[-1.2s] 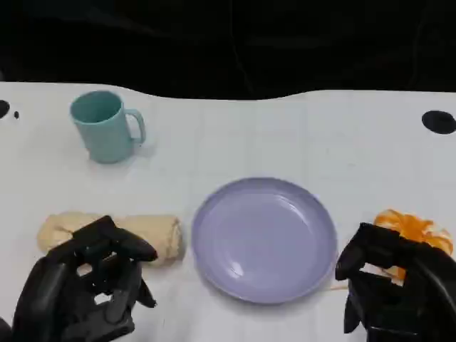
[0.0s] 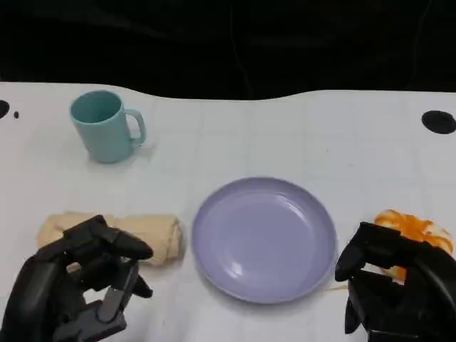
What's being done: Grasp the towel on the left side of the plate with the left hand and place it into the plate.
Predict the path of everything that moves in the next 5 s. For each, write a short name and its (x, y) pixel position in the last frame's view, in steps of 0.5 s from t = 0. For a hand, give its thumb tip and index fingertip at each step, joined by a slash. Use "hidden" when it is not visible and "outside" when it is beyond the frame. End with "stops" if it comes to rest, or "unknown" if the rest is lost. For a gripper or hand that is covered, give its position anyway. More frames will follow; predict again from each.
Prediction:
rolled beige towel: (109, 239) (109, 239) (109, 238) (107, 237) (106, 237) (117, 217) (177, 190) (210, 207) (243, 223) (256, 227) (256, 225)
left robot hand: (150, 294)/(150, 253) (131, 266)/(139, 192) (120, 252)/(133, 165) (121, 257)/(135, 189) (123, 262)/(138, 213) (130, 247)/(143, 192) (196, 220)/(209, 161) (220, 233)/(242, 167) (243, 246)/(275, 173) (245, 240)/(282, 161) (226, 238)/(259, 173)
right robot hand: (348, 331)/(340, 278) (349, 335)/(340, 281) (349, 338)/(340, 284) (348, 340)/(339, 288) (348, 341)/(338, 291) (350, 341)/(339, 293) (346, 341)/(335, 295) stops

